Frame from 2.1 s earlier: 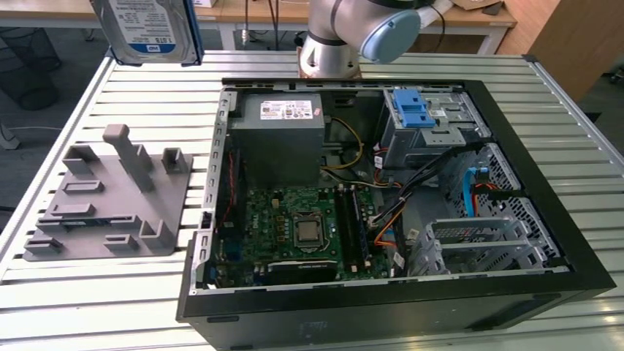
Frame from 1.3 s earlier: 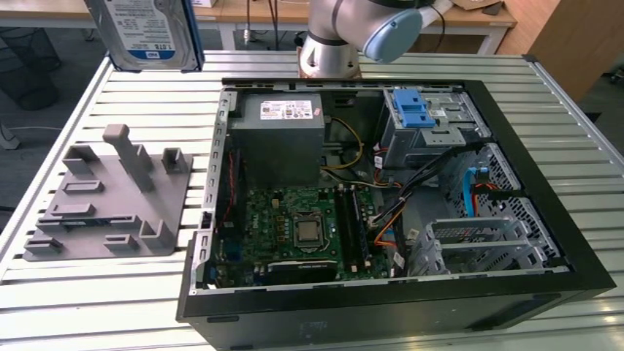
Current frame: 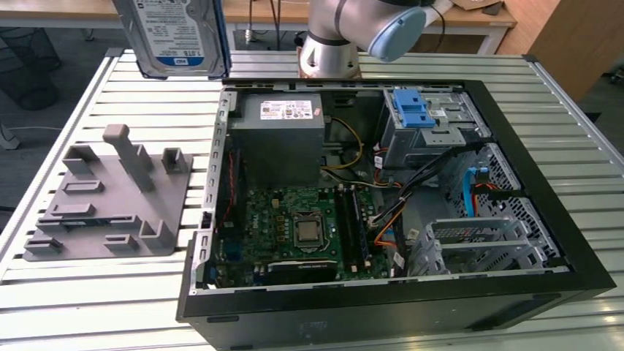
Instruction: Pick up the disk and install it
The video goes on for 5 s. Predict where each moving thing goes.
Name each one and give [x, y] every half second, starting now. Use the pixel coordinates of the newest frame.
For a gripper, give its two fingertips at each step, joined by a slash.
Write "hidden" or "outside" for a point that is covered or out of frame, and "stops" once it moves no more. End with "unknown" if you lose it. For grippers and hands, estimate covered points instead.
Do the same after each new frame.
hard disk in blue caddy: [172, 24] [180, 24] [186, 24] [187, 24] [188, 24] [190, 24] [193, 24] [200, 26] [208, 29] [217, 32] [226, 36]
gripper: outside outside outside outside outside outside outside outside outside outside/[161, 0] outside/[169, 5]

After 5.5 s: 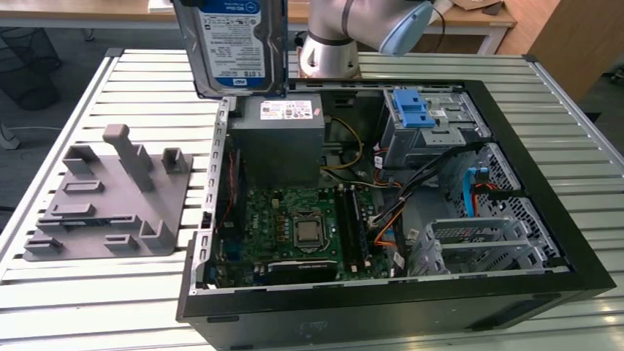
hard disk in blue caddy: [235, 39] [239, 41] [243, 42] [248, 44] [259, 46] [271, 47] [282, 49] [282, 49] [282, 50] [283, 51] [292, 53]
gripper: outside/[193, 7] outside/[209, 8] outside/[210, 10] [213, 3]/[209, 16] [222, 6]/[218, 19] [244, 8]/[242, 21] [251, 9]/[249, 22] [252, 9]/[250, 22] [252, 9]/[250, 22] [251, 11]/[250, 25] [255, 17]/[253, 31]

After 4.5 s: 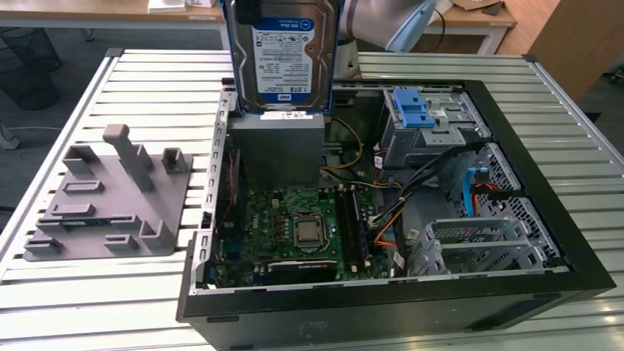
hard disk in blue caddy: [283, 51] [292, 53] [302, 55] [312, 58] [320, 59] [320, 59] [320, 59] [320, 62] [322, 66] [323, 71] [325, 78]
gripper: [251, 11]/[250, 25] [255, 17]/[253, 31] [276, 20]/[275, 34] [288, 21]/[288, 35] [288, 21]/[288, 35] [288, 21]/[288, 35] [288, 21]/[288, 35] [288, 23]/[288, 37] [289, 27]/[289, 41] [289, 35]/[289, 50] [290, 47]/[290, 64]

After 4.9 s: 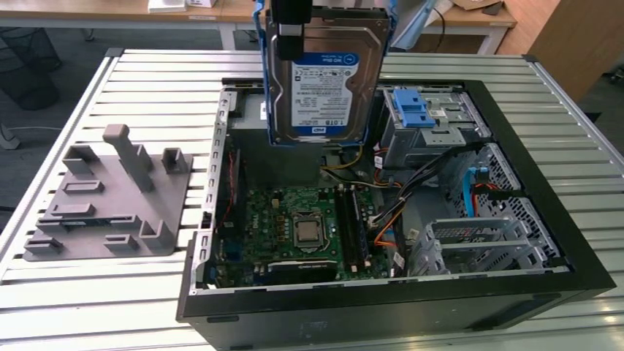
hard disk in blue caddy: [325, 76] [329, 85] [350, 91] [371, 94] [375, 98] [378, 104] [384, 112] [397, 117] [406, 118] [407, 119] [409, 122]
gripper: [290, 45]/[290, 61] [293, 54]/[293, 72] [312, 58]/[314, 75] [334, 61]/[337, 79] [339, 66]/[342, 83] [340, 73]/[343, 92] [342, 82]/[346, 102] [358, 85]/[363, 105] [368, 86]/[373, 106] stops

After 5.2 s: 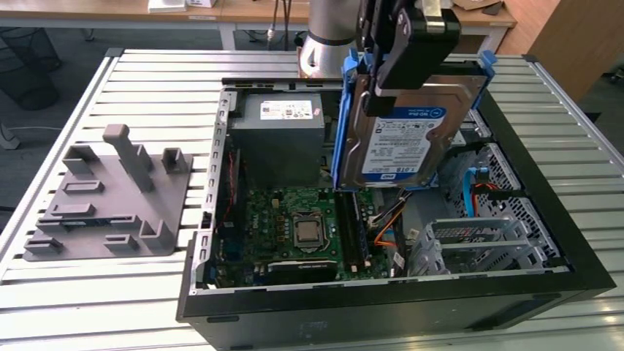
hard disk in blue caddy: [409, 124] [419, 135] [434, 143] [448, 150] [460, 158] [478, 162] [494, 165] [502, 166] [509, 171] [517, 176] [522, 178]
gripper: [370, 93]/[375, 114] [375, 104]/[381, 126] [394, 111]/[401, 133] [408, 120]/[416, 142] [417, 131]/[426, 154] [439, 135]/[449, 158] [462, 137]/[473, 160] [468, 138]/[480, 162] [473, 144]/[485, 168] [484, 148]/[497, 171] [492, 150]/[505, 174]

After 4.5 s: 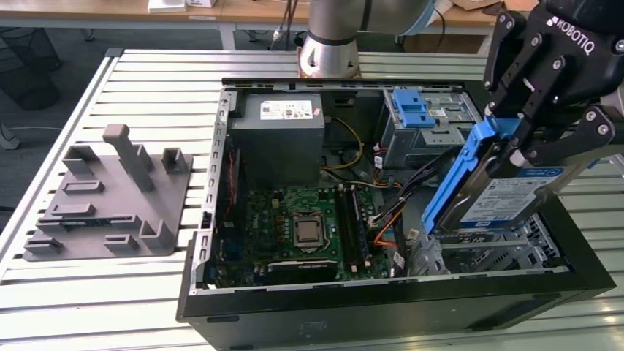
hard disk in blue caddy: [517, 176] [522, 178] [526, 180] [527, 180] [524, 183] [522, 186] [520, 188] [518, 191] [516, 194] [516, 194] [490, 225]
gripper: [484, 148]/[497, 171] [492, 150]/[505, 174] [496, 153]/[508, 177] [497, 153]/[509, 176] [495, 156]/[508, 179] [493, 158]/[506, 181] [492, 160]/[505, 183] [491, 163]/[503, 186] [488, 166]/[500, 189] stops

